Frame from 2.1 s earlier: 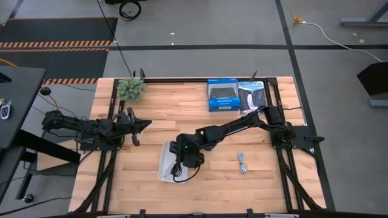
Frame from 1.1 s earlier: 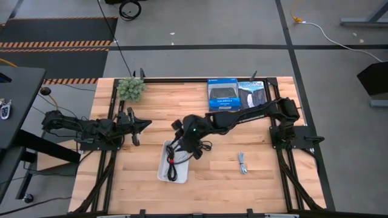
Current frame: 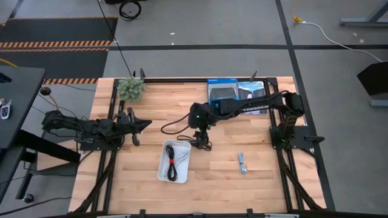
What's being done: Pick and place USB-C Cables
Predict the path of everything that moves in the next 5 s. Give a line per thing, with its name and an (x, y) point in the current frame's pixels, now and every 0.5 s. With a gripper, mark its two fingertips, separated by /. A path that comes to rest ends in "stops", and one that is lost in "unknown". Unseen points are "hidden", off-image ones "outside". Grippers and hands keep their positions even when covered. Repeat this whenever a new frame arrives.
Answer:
loosely bundled black cable: (195, 143) (195, 143) (195, 143) (195, 142) (194, 140) (194, 138) (193, 137) (188, 131) (181, 125) (181, 141) (186, 156)
right gripper: (193, 136)/(200, 139) (193, 142)/(201, 144) (191, 142)/(198, 146) (191, 142)/(195, 145) (191, 140)/(193, 143) (191, 138)/(192, 140) (190, 137)/(191, 138) (185, 132)/(186, 134) (179, 126)/(181, 128) (180, 143)/(182, 144) (186, 157)/(187, 158)

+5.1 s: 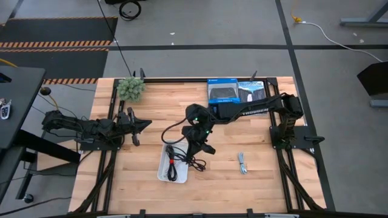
white plastic tray: (173, 161) (173, 161) (173, 160) (174, 155) (175, 151) (176, 147) (178, 148) (179, 148) (180, 148) stops
black cable with red tie: (171, 163) (171, 163) (171, 161) (172, 157) (173, 152) (174, 148) (176, 148) (177, 148) (178, 148) stops
white cable: (175, 165) (175, 165) (175, 164) (175, 159) (175, 155) (176, 151) (178, 151) (179, 151) stops
loosely bundled black cable: (187, 159) (179, 156) (179, 157) (180, 155) (181, 151) (182, 147) (184, 148) (186, 149) stops
right gripper: (187, 159)/(189, 160) (179, 155)/(181, 156) (179, 157)/(180, 159) (179, 156)/(181, 157) (180, 153)/(181, 154) (181, 150)/(183, 151) (182, 151)/(184, 152) (183, 151)/(185, 153) (184, 152)/(185, 153) (184, 150)/(186, 151) (184, 148)/(186, 149)

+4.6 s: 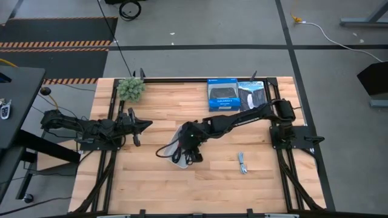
white plastic tray: (182, 147) (181, 147) (181, 147) (182, 146) (186, 144) (189, 143) (193, 141) stops
black cable with red tie: (179, 147) (179, 147) (179, 147) (180, 146) (184, 144) (187, 142) (190, 140) stops
white cable: (182, 150) (181, 150) (181, 150) (181, 150) hidden hidden hidden hidden (195, 145) stops
loosely bundled black cable: (189, 147) (187, 147) (187, 147) (187, 147) (189, 145) (192, 144) (195, 144) stops
right gripper: (184, 150)/(186, 151) (184, 147)/(186, 149) (184, 148)/(186, 150) (184, 148)/(187, 150) (186, 147)/(190, 150) (188, 146)/(194, 150) (191, 145)/(197, 149) (185, 145)/(191, 150) (193, 141)/(199, 146) (214, 144)/(219, 149) (229, 150)/(236, 155)

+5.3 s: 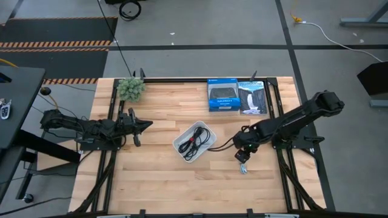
light blue cable: (242, 163) (242, 162) (241, 161) (226, 155) (208, 141) (204, 131) (205, 135) (205, 138) stops
right gripper: (238, 154)/(246, 158) (238, 155)/(244, 158) (239, 156)/(242, 158) (223, 148)/(225, 150) (203, 132)/(204, 134) (200, 124)/(200, 126) (200, 128)/(202, 130) (201, 131)/(203, 133) (198, 131)/(202, 134) (194, 128)/(199, 133) (195, 134)/(198, 137)

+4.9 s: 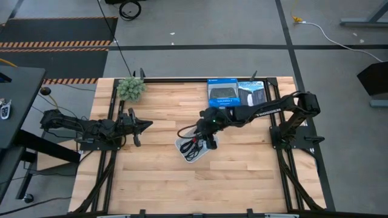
right gripper: (194, 133)/(198, 137) (197, 134)/(198, 136) (192, 131)/(194, 133) (192, 120)/(193, 121) (210, 99)/(211, 100) (230, 85)/(230, 86) (247, 80)/(247, 81) (265, 81)/(265, 82) (283, 88)/(283, 89) (290, 89)/(290, 90) (267, 103)/(267, 104)

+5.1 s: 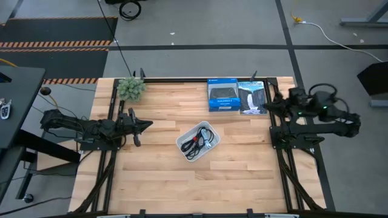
left gripper: (153, 122)/(153, 123) (153, 122)/(153, 123) (153, 122)/(153, 123) (153, 122)/(153, 123) (153, 122)/(153, 123) (153, 122)/(153, 123) (153, 122)/(153, 123) (153, 122)/(153, 123) (153, 124)/(153, 125) (154, 134)/(154, 136) (144, 158)/(142, 159)
right gripper: (263, 105)/(263, 107) (252, 111)/(252, 112) (245, 115)/(245, 116) (241, 120)/(241, 121) (238, 126)/(238, 127) stops

